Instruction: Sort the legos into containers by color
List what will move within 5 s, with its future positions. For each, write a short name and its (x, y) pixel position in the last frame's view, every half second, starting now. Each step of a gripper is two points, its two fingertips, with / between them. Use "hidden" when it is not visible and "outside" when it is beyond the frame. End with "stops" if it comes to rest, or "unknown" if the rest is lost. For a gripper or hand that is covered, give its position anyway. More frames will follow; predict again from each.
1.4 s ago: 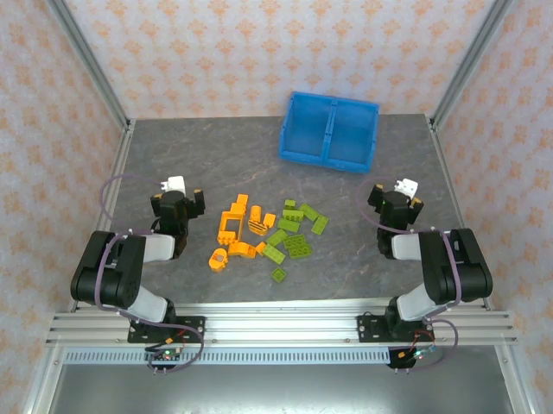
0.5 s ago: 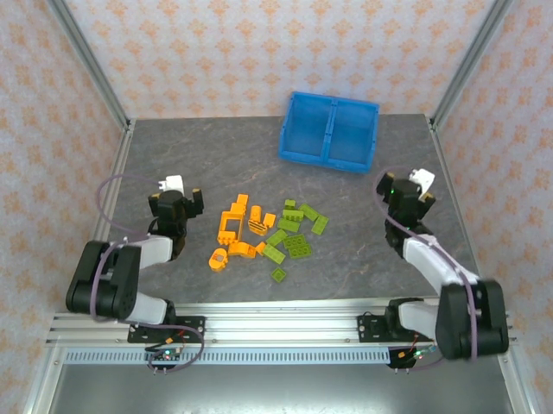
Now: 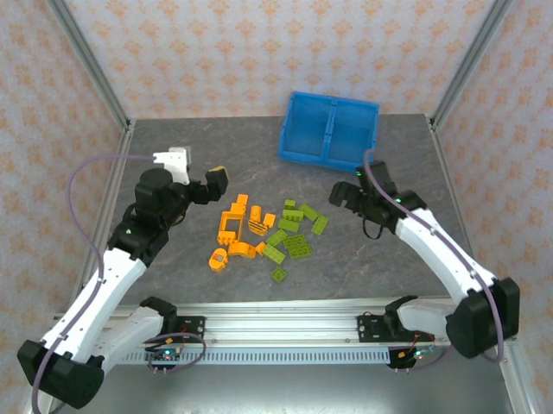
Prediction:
long green brick: (320, 225) hidden hidden hidden hidden (341, 142) (339, 145) stops
long green brick: (293, 216) (293, 216) (293, 216) (293, 216) (293, 216) (293, 216) (293, 216) (293, 216) (293, 216) (291, 216) (278, 204)
robot's left gripper: (188, 167)/(221, 168) (232, 207)/(254, 228) (242, 232)/(255, 260) (239, 226)/(253, 256) (237, 223)/(252, 255) (217, 207)/(241, 234) (215, 206)/(241, 233) (216, 206)/(241, 234) (226, 212)/(246, 243) stops
robot's right gripper: (338, 195)/(367, 207) (311, 218)/(341, 223) (313, 223)/(333, 228) (325, 228)/(334, 231) (342, 141)/(352, 145) (340, 132)/(349, 135) (337, 134)/(352, 140) (332, 169)/(351, 173) (313, 214)/(333, 208) (302, 213)/(319, 204) (307, 217)/(319, 211)

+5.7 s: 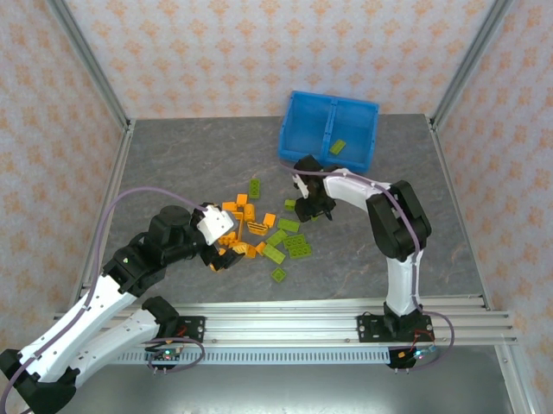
long green brick: (309, 212) hidden hidden hidden (344, 153) hidden (344, 153) stops
small green brick: (289, 205) (289, 205) (289, 205) (289, 205) (289, 205) (289, 205) hidden hidden hidden hidden (348, 148)
robot's left gripper: (225, 214)/(245, 245) (227, 216)/(245, 248) (218, 210)/(240, 240) (211, 207)/(236, 235) (210, 206)/(235, 235) (224, 214)/(243, 247) (227, 216)/(245, 248) (222, 213)/(242, 243) (209, 206)/(235, 234) (201, 202)/(229, 229) (201, 203)/(229, 229)
robot's right gripper: (305, 217)/(318, 211) (312, 207)/(320, 205) (350, 133)/(358, 136) (344, 135)/(354, 138) (345, 145)/(361, 150) (289, 188)/(318, 192) (286, 203)/(302, 205) (294, 192)/(303, 193) (345, 127)/(354, 130) (343, 131)/(351, 134) (343, 137)/(356, 143)

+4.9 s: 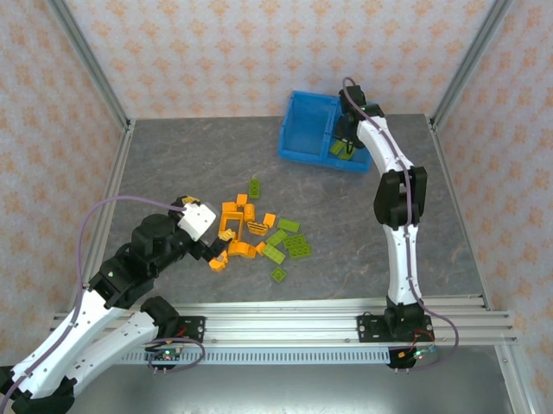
long green brick: (300, 251) (300, 251) (300, 251) hidden hidden hidden hidden (347, 131) stops
robot's left gripper: (201, 203)/(229, 229) (201, 203)/(229, 229) (205, 203)/(232, 230) (204, 203)/(231, 230) (217, 211)/(239, 241) (229, 219)/(246, 252) (209, 203)/(237, 228) (208, 200)/(236, 224) (207, 200)/(236, 224) (211, 201)/(238, 226) (211, 202)/(238, 227)
robot's right gripper: (342, 136)/(355, 141) (326, 174)/(343, 177) (296, 241)/(325, 237) (288, 255)/(311, 249) (297, 237)/(316, 235) (329, 141)/(348, 146) (342, 113)/(357, 119) (339, 118)/(357, 127) (330, 153)/(351, 160) (290, 228)/(319, 221) (284, 243)/(308, 235)

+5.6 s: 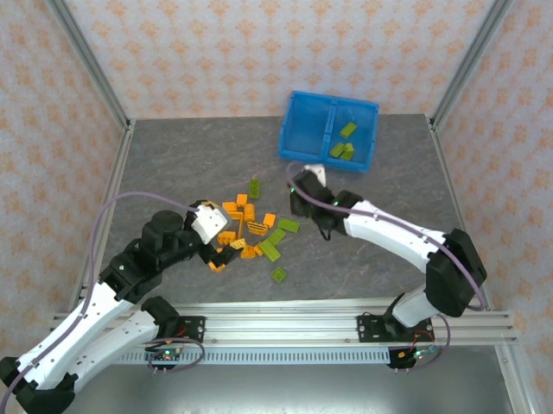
large orange frame piece: (230, 228) (230, 228) (230, 228) (230, 228) (230, 228) (230, 227) (230, 227) (254, 161) (313, 124) (310, 126) (305, 128)
robot's left gripper: (220, 209)/(243, 238) (213, 207)/(237, 235) (201, 191)/(233, 208) (194, 195)/(228, 204) (206, 214)/(236, 215) (217, 227)/(243, 228) (221, 226)/(237, 227) (242, 163)/(260, 163) (299, 123)/(315, 126) (296, 123)/(316, 128) (286, 109)/(312, 113)
robot's right gripper: (299, 199)/(318, 198) (332, 118)/(349, 124) (337, 121)/(357, 130) (336, 140)/(361, 149) (297, 210)/(327, 211) (306, 227)/(338, 229) (302, 212)/(336, 213) (319, 196)/(354, 201) (337, 196)/(371, 205) stops

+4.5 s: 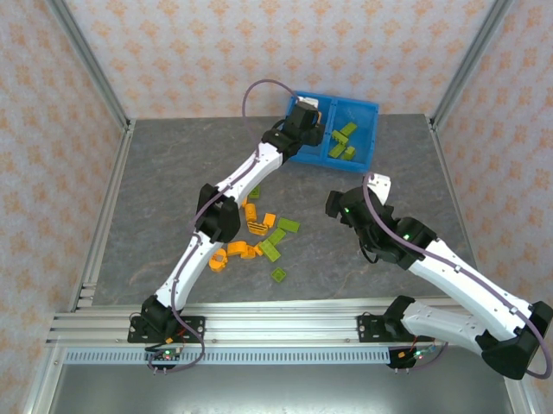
small orange brick: hidden hidden (229, 208) (229, 208) (229, 208) hidden hidden hidden hidden hidden (315, 143)
robot's left gripper: (296, 123)/(316, 128) (285, 109)/(312, 113) (223, 168)/(251, 166) (217, 200)/(239, 198) (222, 208)/(236, 208) (228, 193)/(240, 192) (283, 129)/(295, 131) (299, 129)/(310, 130) (295, 133)/(312, 134) (254, 138)/(273, 138) (242, 202)/(260, 201)
robot's right gripper: (338, 196)/(372, 205) (336, 195)/(369, 204) (313, 202)/(345, 207) (306, 207)/(338, 212) (304, 210)/(336, 213) (294, 210)/(324, 214) (307, 190)/(334, 198) (313, 191)/(342, 200) stops

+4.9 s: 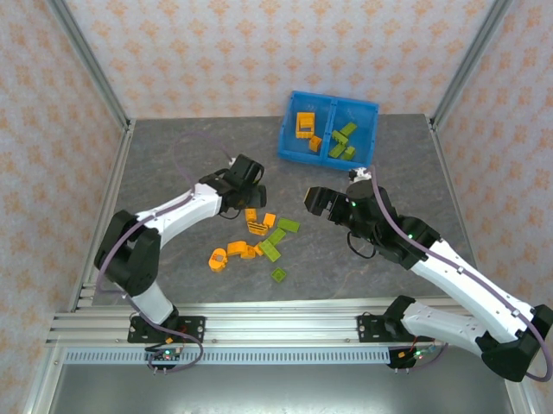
rounded orange brick: (251, 212) (251, 212) hidden hidden hidden (308, 147) stops
small orange brick: hidden hidden hidden (242, 200) (242, 200) (242, 200) hidden hidden hidden hidden (286, 138)
robot's left gripper: (241, 197)/(259, 196) (243, 211)/(259, 210) (247, 205)/(256, 205) (275, 132)/(285, 133) (300, 123)/(309, 125) (297, 130)/(314, 133) (254, 134)/(275, 138) (231, 192)/(250, 194) (236, 201)/(249, 202) (236, 195)/(245, 195) (278, 140)/(287, 142)

